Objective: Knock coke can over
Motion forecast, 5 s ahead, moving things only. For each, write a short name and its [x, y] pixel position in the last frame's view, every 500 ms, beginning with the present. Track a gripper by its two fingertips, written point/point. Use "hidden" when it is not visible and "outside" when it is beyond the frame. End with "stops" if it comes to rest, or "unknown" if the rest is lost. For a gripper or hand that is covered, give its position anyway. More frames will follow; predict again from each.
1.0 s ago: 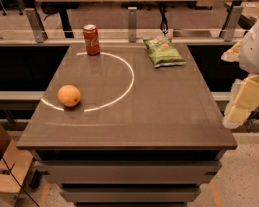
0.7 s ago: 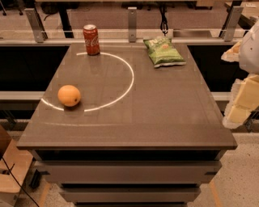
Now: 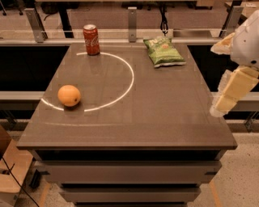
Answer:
robot gripper: [215, 112]/[212, 49] [202, 103]/[203, 44] [189, 94]/[194, 39] [175, 84]/[184, 34] [158, 73]/[172, 30] [141, 62]/[160, 25] [132, 55]/[153, 25] [127, 54]/[149, 26] [112, 52]/[135, 27] [101, 48]/[124, 25] [96, 46]/[119, 25]

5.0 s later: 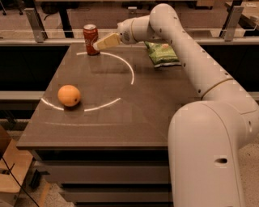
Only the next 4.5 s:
red coke can: [91, 40] [91, 40] [91, 40] [91, 40] [91, 40] [91, 40] [92, 40] [89, 40] [89, 38] [91, 26]
robot gripper: [96, 46]/[119, 25] [93, 48]/[116, 25] [91, 51]/[113, 27] [85, 51]/[108, 32] [80, 51]/[103, 35] [78, 49]/[100, 35] [78, 46]/[94, 36] [82, 43]/[90, 38] [84, 40]/[90, 36] [86, 29]/[93, 23]

